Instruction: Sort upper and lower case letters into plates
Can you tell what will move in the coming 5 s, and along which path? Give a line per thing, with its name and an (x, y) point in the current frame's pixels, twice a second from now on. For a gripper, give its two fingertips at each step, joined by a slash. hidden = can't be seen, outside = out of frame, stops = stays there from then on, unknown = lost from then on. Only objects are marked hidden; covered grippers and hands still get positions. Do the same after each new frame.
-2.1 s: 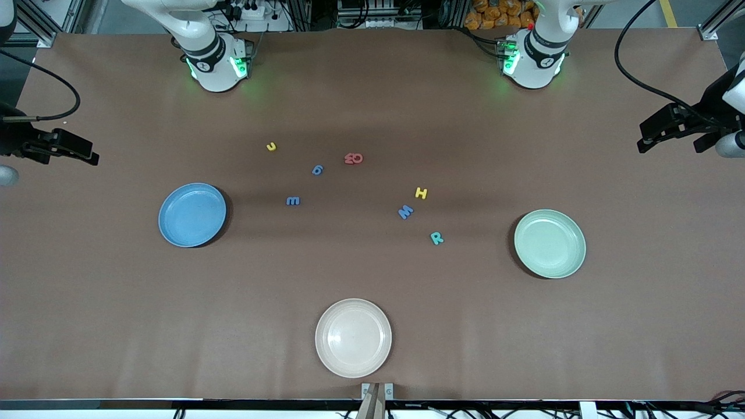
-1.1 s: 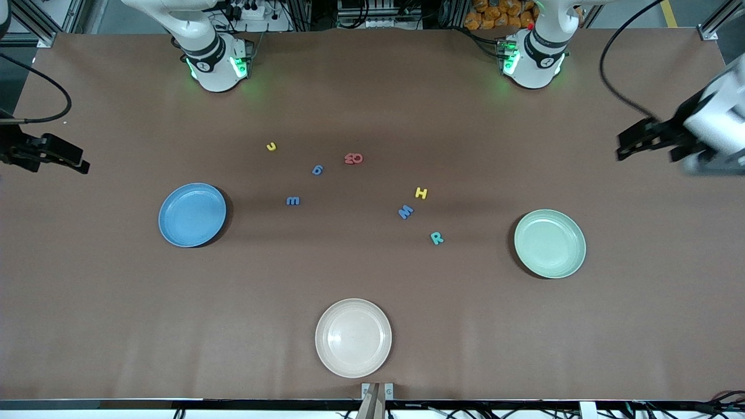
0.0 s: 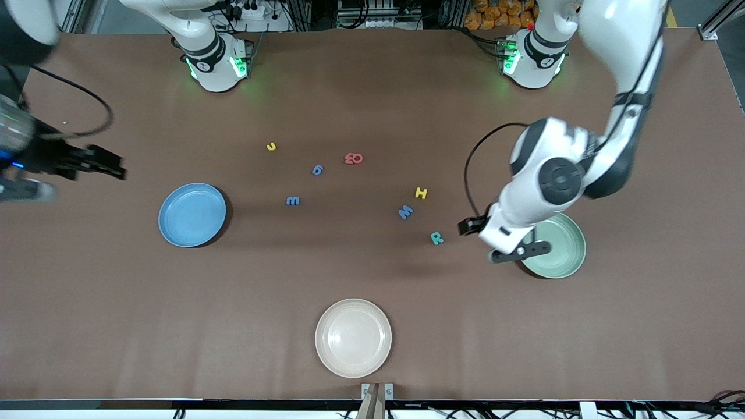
teal letter R: (436, 237) (436, 237) hidden hidden hidden hidden hidden hidden hidden hidden (545, 248)
robot's left gripper: (467, 233)/(501, 226) (440, 250)/(469, 238) (430, 246)/(458, 235) (428, 243)/(452, 233) (429, 242)/(449, 234) (433, 241)/(442, 237) (447, 249)/(456, 246) (524, 244)/(535, 243) (541, 243)/(552, 242) (527, 244)/(558, 242) (461, 216)/(495, 216)
robot's right gripper: (79, 176)/(124, 175) (144, 189)/(186, 189) (170, 204)/(209, 205) (222, 210)/(255, 217) (252, 200)/(282, 207) (267, 197)/(296, 202) (278, 196)/(307, 199) (279, 201)/(308, 203) stops

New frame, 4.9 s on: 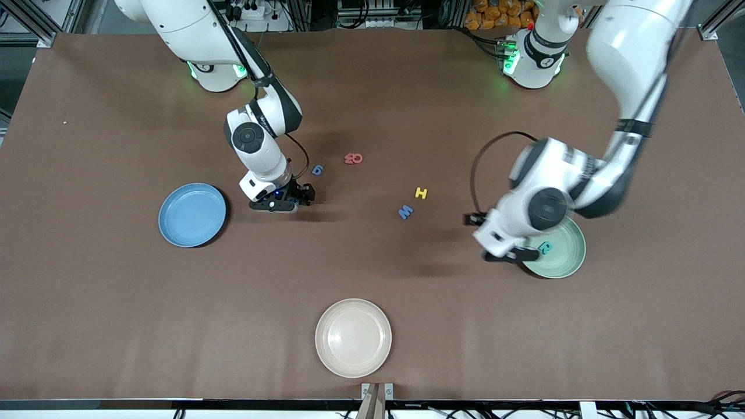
yellow letter H: (421, 193) hidden hidden hidden hidden hidden hidden hidden hidden (541, 236) (538, 236)
robot's left gripper: (474, 222)/(508, 222) (424, 200)/(457, 202) (412, 195)/(441, 198) (410, 193)/(435, 196) (413, 193)/(433, 195) (416, 194)/(430, 195) (426, 201)/(436, 202) (484, 221)/(496, 220) (546, 235)/(558, 235) (542, 241)/(566, 242) (492, 244)/(524, 236)
robot's right gripper: (283, 202)/(308, 203) (286, 202)/(305, 203) (289, 202)/(304, 202) (288, 199)/(301, 199) (263, 202)/(276, 202) (234, 209)/(247, 206) (204, 214)/(216, 209) (192, 218)/(213, 209) (212, 207)/(243, 203) (242, 172)/(272, 171) (263, 157)/(291, 156)

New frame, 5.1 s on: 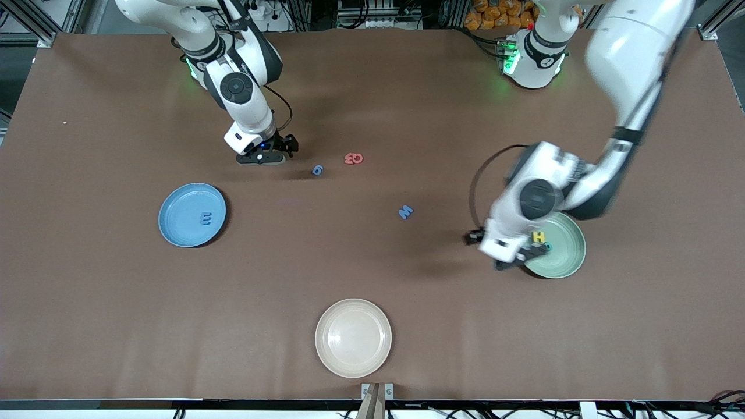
robot's left gripper: (475, 241)/(506, 230) (420, 231)/(443, 210) (399, 227)/(418, 205) (393, 227)/(411, 208) (392, 226)/(408, 210) (393, 226)/(409, 210) (393, 227)/(409, 210) (394, 227)/(409, 210) (396, 224)/(411, 208) stops
robot's right gripper: (262, 156)/(290, 155) (255, 151)/(283, 148) (253, 151)/(280, 147) (255, 151)/(276, 148) (261, 151)/(272, 149) (262, 151)/(271, 150) (253, 155)/(261, 154) (249, 158)/(258, 156) (204, 179)/(213, 178) (193, 200)/(202, 198) (190, 203)/(215, 200)

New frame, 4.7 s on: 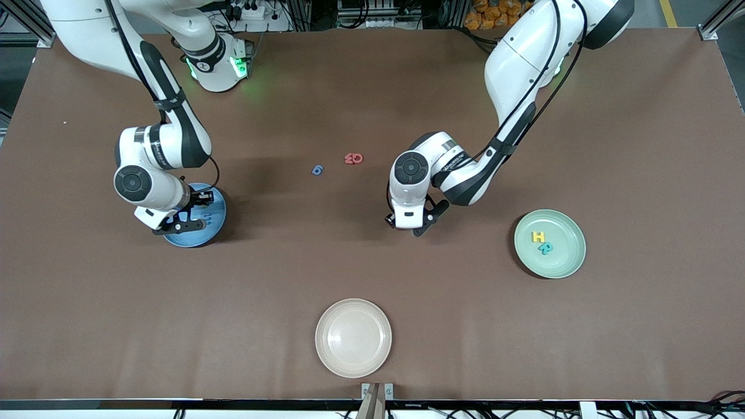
robot's left gripper: (397, 222)/(412, 206) (401, 221)/(410, 212) (478, 242)/(490, 234) (526, 245)/(539, 239) (531, 243)/(550, 236) (487, 233)/(517, 217) (444, 214)/(468, 191) (402, 209)/(421, 183) (374, 198)/(385, 170) (365, 187)/(372, 159) (360, 186)/(367, 159)
robot's right gripper: (193, 204)/(206, 202) (201, 197)/(232, 195) (249, 175)/(279, 179) (285, 166)/(311, 177) (297, 163)/(319, 177) (302, 159)/(324, 172) (303, 159)/(324, 172) (305, 159)/(326, 171) (309, 162)/(324, 170) stops

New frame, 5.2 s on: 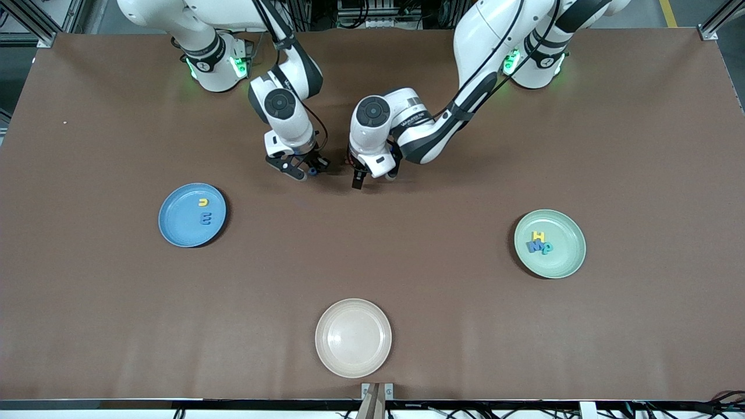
blue lowercase g: (313, 170) (285, 184) hidden hidden hidden hidden hidden hidden hidden hidden hidden
robot's left gripper: (357, 183)/(364, 157) (359, 185)/(364, 159) (358, 178)/(363, 152) (357, 174)/(362, 149) (355, 171)/(361, 145) stops
robot's right gripper: (312, 166)/(318, 170) (284, 179)/(291, 182) (233, 194)/(241, 196) (187, 200)/(195, 201) (174, 202)/(187, 203) (157, 202)/(189, 202) (179, 201)/(210, 204) (186, 191)/(217, 194) (190, 175)/(221, 177) stops

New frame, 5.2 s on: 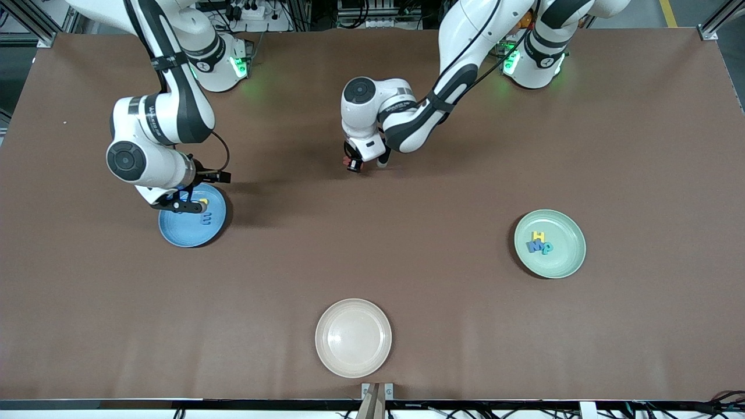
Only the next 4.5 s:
robot's left gripper: (356, 170)/(359, 161) (383, 199)/(387, 189) (450, 231)/(457, 221) (523, 243)/(534, 236) (544, 241)/(558, 235) (554, 243)/(588, 231) (570, 195)/(615, 183) (591, 171)/(638, 158) (606, 161)/(655, 152) (622, 163)/(670, 155)
robot's right gripper: (194, 175)/(225, 178) (227, 181)/(256, 188) (285, 169)/(312, 178) (319, 155)/(348, 160) (325, 158)/(353, 162) (325, 159)/(353, 163) (330, 156)/(357, 159) (339, 158)/(355, 160) stops

